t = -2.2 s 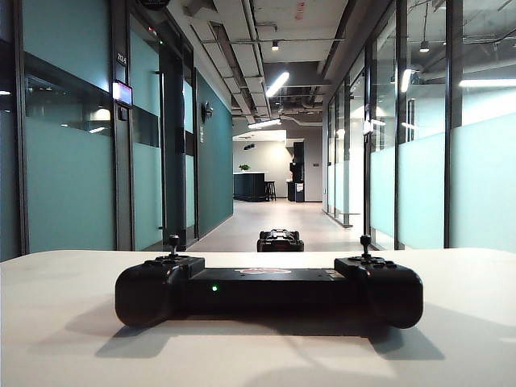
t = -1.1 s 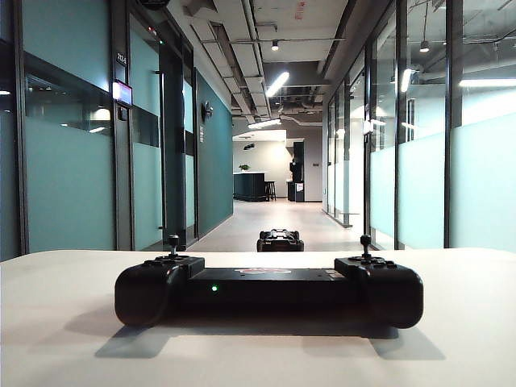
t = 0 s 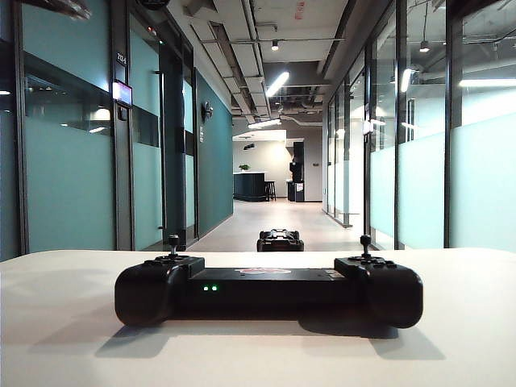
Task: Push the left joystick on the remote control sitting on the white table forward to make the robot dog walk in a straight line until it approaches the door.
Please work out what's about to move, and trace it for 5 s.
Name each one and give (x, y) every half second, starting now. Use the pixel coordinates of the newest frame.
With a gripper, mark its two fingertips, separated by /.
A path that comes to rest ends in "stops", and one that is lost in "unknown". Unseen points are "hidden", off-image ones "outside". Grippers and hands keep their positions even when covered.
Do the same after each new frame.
robot's left gripper: (88, 16)/(88, 16) (103, 46)/(103, 46) (112, 50)/(112, 50) (117, 48)/(117, 48) (117, 47)/(117, 47) (119, 45)/(119, 45) (119, 45)/(119, 45) (119, 45)/(119, 45) (120, 47)/(120, 47) (144, 98)/(144, 98) (160, 195)/(160, 195)
robot's right gripper: (465, 12)/(467, 13) (393, 112)/(395, 113) (373, 189)/(431, 201) (360, 256)/(444, 262) (346, 284)/(426, 288) (340, 302)/(418, 304) (349, 304)/(408, 306) (348, 313)/(412, 313) (358, 318)/(408, 319) (358, 315)/(413, 321) (360, 316)/(415, 319)

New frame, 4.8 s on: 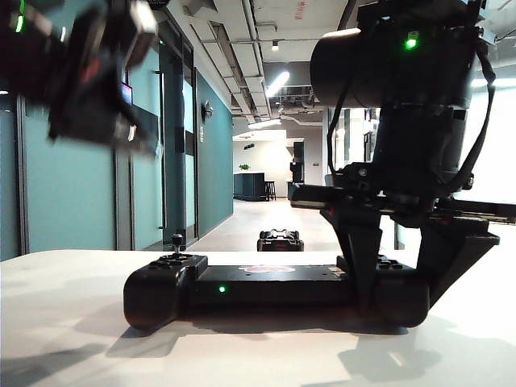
black robot dog: (280, 242) (280, 242) (280, 242) (280, 242) (278, 240) (279, 235) (282, 230) (283, 224) (284, 220) stops
robot's left gripper: (163, 163)/(163, 163) (181, 210)/(181, 210) (195, 246)/(195, 246) (201, 258)/(201, 258) (204, 257)/(204, 257) (204, 257)/(204, 257) (204, 257)/(204, 257) (204, 257)/(204, 257) (206, 211)/(206, 211) (120, 29)/(120, 29) outside
robot's right gripper: (360, 315)/(415, 319) (360, 316)/(414, 319) (361, 316)/(415, 320) (360, 316)/(415, 320) (359, 316)/(414, 321) (359, 316)/(414, 321) (359, 316)/(414, 321) (359, 316)/(414, 321) (360, 316)/(415, 320) (343, 315)/(432, 320) (353, 196)/(426, 203)

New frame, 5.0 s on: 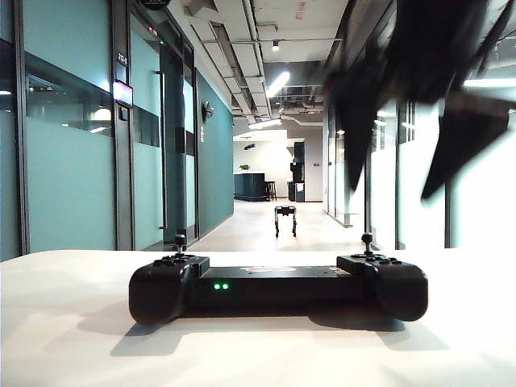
robot's right gripper: (354, 194)/(425, 201) (385, 83)/(387, 84) (373, 59)/(375, 59) (373, 59)/(375, 60) (373, 59)/(374, 60) (373, 59)/(375, 60) (373, 59)/(375, 60) (414, 69)/(416, 70) outside outside outside

